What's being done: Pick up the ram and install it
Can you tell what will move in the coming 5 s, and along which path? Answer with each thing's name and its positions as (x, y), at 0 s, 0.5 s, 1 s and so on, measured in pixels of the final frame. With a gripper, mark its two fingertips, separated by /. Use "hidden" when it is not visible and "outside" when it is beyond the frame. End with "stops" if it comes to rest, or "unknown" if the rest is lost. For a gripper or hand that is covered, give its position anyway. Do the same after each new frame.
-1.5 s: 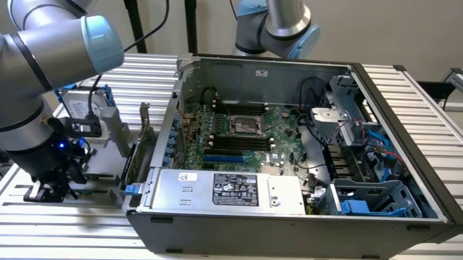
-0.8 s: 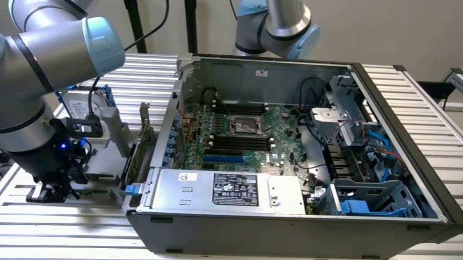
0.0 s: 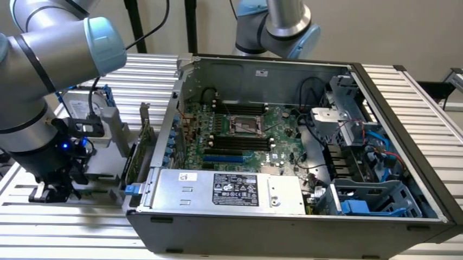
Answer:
gripper: (83, 184)/(75, 198) (82, 186)/(77, 196) (81, 187)/(78, 195) (80, 189)/(79, 193) (80, 190)/(79, 192) (80, 190)/(79, 192) (80, 190)/(79, 192) (79, 191)/(78, 193) stops

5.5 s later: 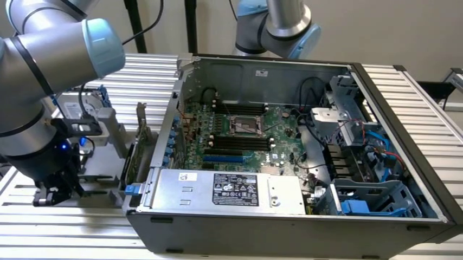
green RAM stick: (74, 194) (71, 190) (69, 187) (64, 181) (61, 175) (60, 169) (61, 162) (64, 155) (69, 148) (75, 142) (84, 137)
gripper: (77, 194)/(77, 195) (76, 192)/(75, 194) (73, 189)/(72, 191) (69, 183)/(68, 185) (65, 177)/(64, 178) (65, 169)/(64, 171) (66, 162)/(65, 164) (67, 155)/(67, 156) (71, 148)/(70, 150) (78, 142)/(78, 144) (87, 136)/(86, 138)

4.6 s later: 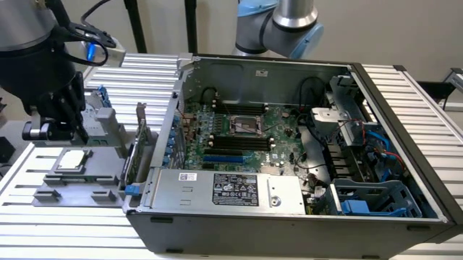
green RAM stick: (77, 141) (86, 135) (96, 130) (106, 125) (119, 120) (133, 118) (148, 117) (163, 117) (177, 116) (186, 114) (196, 112)
gripper: (80, 141)/(79, 143) (89, 135)/(88, 137) (99, 129)/(99, 131) (111, 124)/(110, 126) (124, 119)/(124, 121) (139, 116)/(139, 118) (154, 116)/(154, 118) (169, 116)/(168, 118) (183, 116)/(183, 118) (197, 115)/(197, 117) (208, 114)/(208, 116)

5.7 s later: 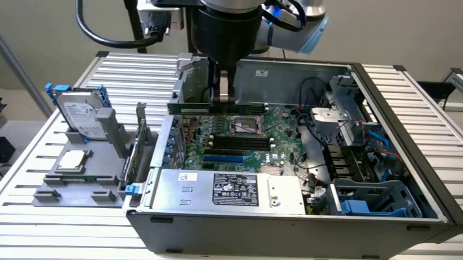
green RAM stick: (209, 109) (217, 105) (225, 103) (234, 101) (242, 99) (244, 98) (246, 97) stops
gripper: (215, 108)/(215, 110) (220, 103)/(221, 105) (230, 102)/(230, 103) (240, 101)/(240, 102) (247, 97)/(247, 98) (251, 95)/(252, 96) stops

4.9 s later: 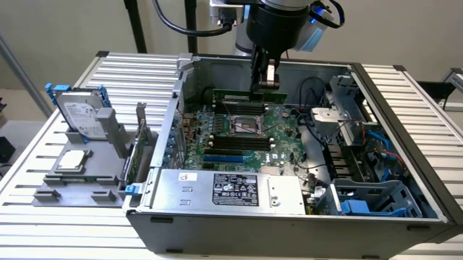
green RAM stick: (250, 96) (249, 99) (246, 102) (242, 105) (242, 105) (241, 106) (240, 106) (241, 110) (241, 113) (241, 117) (241, 121)
gripper: (254, 95)/(254, 97) (254, 98)/(254, 99) (252, 102)/(252, 103) (247, 104)/(247, 106) (244, 103)/(245, 104) (244, 103)/(244, 104) (244, 105)/(244, 107) (244, 109)/(244, 110) (244, 112)/(244, 114) (244, 116)/(245, 117) (245, 119)/(245, 121)

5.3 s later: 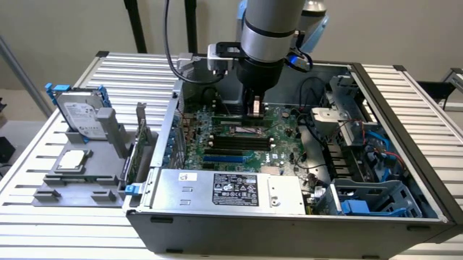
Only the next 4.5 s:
green RAM stick: (242, 123) (242, 126) (242, 130) (242, 133) (242, 136) stops
gripper: (245, 121)/(245, 123) (246, 125)/(246, 126) (246, 128)/(246, 130) (246, 131)/(246, 133) (246, 135)/(246, 136) stops

